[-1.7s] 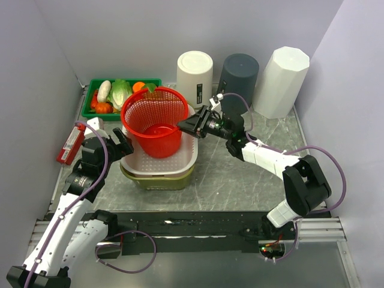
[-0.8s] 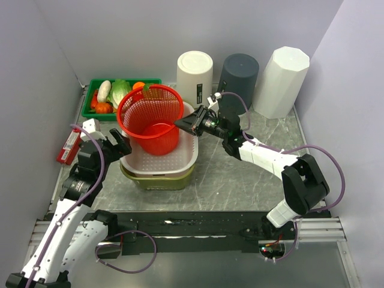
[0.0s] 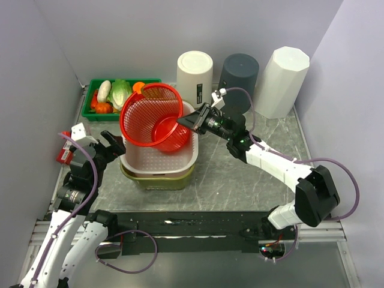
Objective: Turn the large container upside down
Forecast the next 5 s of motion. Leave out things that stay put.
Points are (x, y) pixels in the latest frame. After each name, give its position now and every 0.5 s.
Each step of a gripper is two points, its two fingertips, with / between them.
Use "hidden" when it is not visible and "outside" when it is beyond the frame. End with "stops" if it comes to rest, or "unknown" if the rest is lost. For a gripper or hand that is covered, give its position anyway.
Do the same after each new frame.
red mesh wastebasket: (157, 119) (158, 115) (162, 107) (169, 99) (188, 93) (218, 97) (240, 110) (254, 126) (266, 132) (275, 131) (272, 130)
robot's right gripper: (177, 120)/(177, 120) (181, 118)/(181, 118) (184, 114)/(185, 114) (189, 106)/(190, 106) (205, 101)/(205, 101) (228, 106)/(229, 106) (241, 121)/(242, 121) (247, 131)/(248, 132) (252, 136)/(253, 136) (254, 133)/(254, 133) (248, 134)/(248, 134)

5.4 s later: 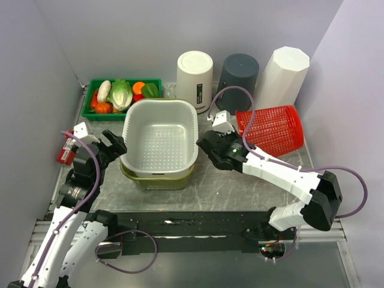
red mesh wastebasket: (269, 133) (263, 132) (258, 133) (254, 136) (254, 140) (259, 146) (258, 150) (249, 149) stops
robot's right gripper: (242, 139)/(243, 138) (233, 144)/(233, 144) (226, 150)/(227, 150) (221, 157)/(221, 157) (222, 164)/(222, 164) (227, 165)/(227, 165) (223, 165)/(223, 165) (216, 161)/(218, 160) (211, 157)/(218, 155) (208, 145)/(227, 139) (233, 132)/(256, 133)

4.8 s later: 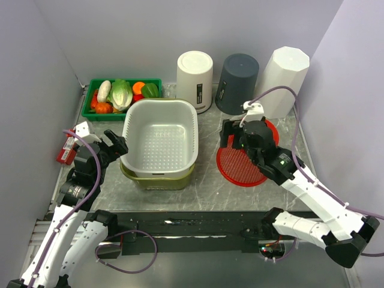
red mesh wastebasket: (248, 149) (248, 149) (249, 149) (252, 147) (253, 146) (253, 146) (262, 142) (269, 137) (271, 135) (274, 134) (279, 132)
robot's right gripper: (221, 132)/(244, 130) (235, 134)/(258, 135) (237, 137)/(260, 137) (239, 134)/(262, 134) (220, 134)/(240, 129) (216, 146)/(235, 145) (231, 142)/(253, 143) (248, 134)/(269, 138) (236, 134)/(256, 138) (237, 133)/(258, 136) (253, 132)/(274, 136)

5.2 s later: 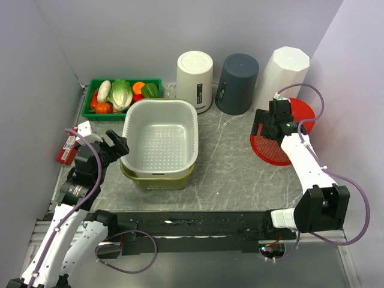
large white perforated basket: (160, 140) (160, 140) (160, 140) (160, 140) (160, 140) (160, 140) (160, 140) (160, 140) (159, 139) (158, 139) (152, 139)
robot's right gripper: (256, 132)/(277, 136) (250, 131)/(269, 136) (251, 128)/(270, 134) (264, 130)/(283, 138) (240, 129)/(256, 136) (201, 141)/(213, 145) (186, 150)/(195, 153) (188, 148)/(195, 149) (191, 147)/(196, 148) (189, 145)/(193, 145) (182, 145)/(187, 146)

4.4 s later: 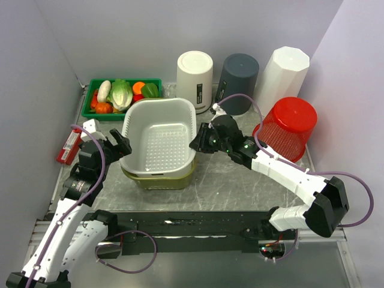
large white perforated basket: (159, 139) (153, 139) (147, 138) (141, 138) (136, 138) (133, 137) (131, 137) (129, 137) (128, 139) (128, 139) (133, 139)
olive green basin: (159, 151) (153, 151) (148, 151) (142, 151) (138, 150) (135, 150) (133, 150) (131, 150) (130, 151) (130, 151) (136, 152)
robot's left gripper: (107, 147)/(127, 139) (110, 147)/(130, 140) (118, 149)/(138, 144) (125, 151)/(144, 147) (129, 152)/(148, 149) (135, 153)/(153, 152) (141, 153)/(157, 153) (143, 151)/(159, 152) (144, 151)/(159, 152) (142, 150)/(158, 151) (108, 141)/(128, 136)
robot's right gripper: (190, 145)/(194, 145) (183, 145)/(188, 146) (173, 141)/(178, 143) (167, 137)/(173, 142) (165, 138)/(168, 142) (162, 137)/(165, 140) (161, 139)/(163, 142) (158, 138)/(162, 140) (157, 139)/(161, 141) (159, 139)/(160, 140) (161, 136)/(163, 137)

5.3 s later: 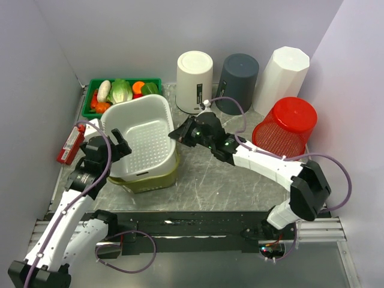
large white perforated basket: (140, 139) (145, 138) (148, 138) (146, 137) (145, 139) (138, 138) (134, 137) (135, 135) (137, 132) (140, 131) (143, 130)
robot's left gripper: (105, 150)/(125, 142) (96, 152)/(116, 141) (110, 153)/(129, 145) (111, 153)/(126, 148) (110, 153)/(125, 148) (107, 154)/(127, 147) (92, 151)/(112, 140) (97, 152)/(117, 141) (101, 153)/(121, 143) (100, 153)/(120, 143) (84, 152)/(102, 138)
robot's right gripper: (170, 134)/(171, 135) (179, 135)/(180, 136) (178, 134)/(179, 135) (176, 133)/(177, 134) (173, 135)/(176, 137) (173, 134)/(174, 135) (166, 131)/(167, 131) (166, 128)/(168, 129) (168, 122)/(169, 122) (170, 119)/(170, 119) (168, 113)/(169, 114)

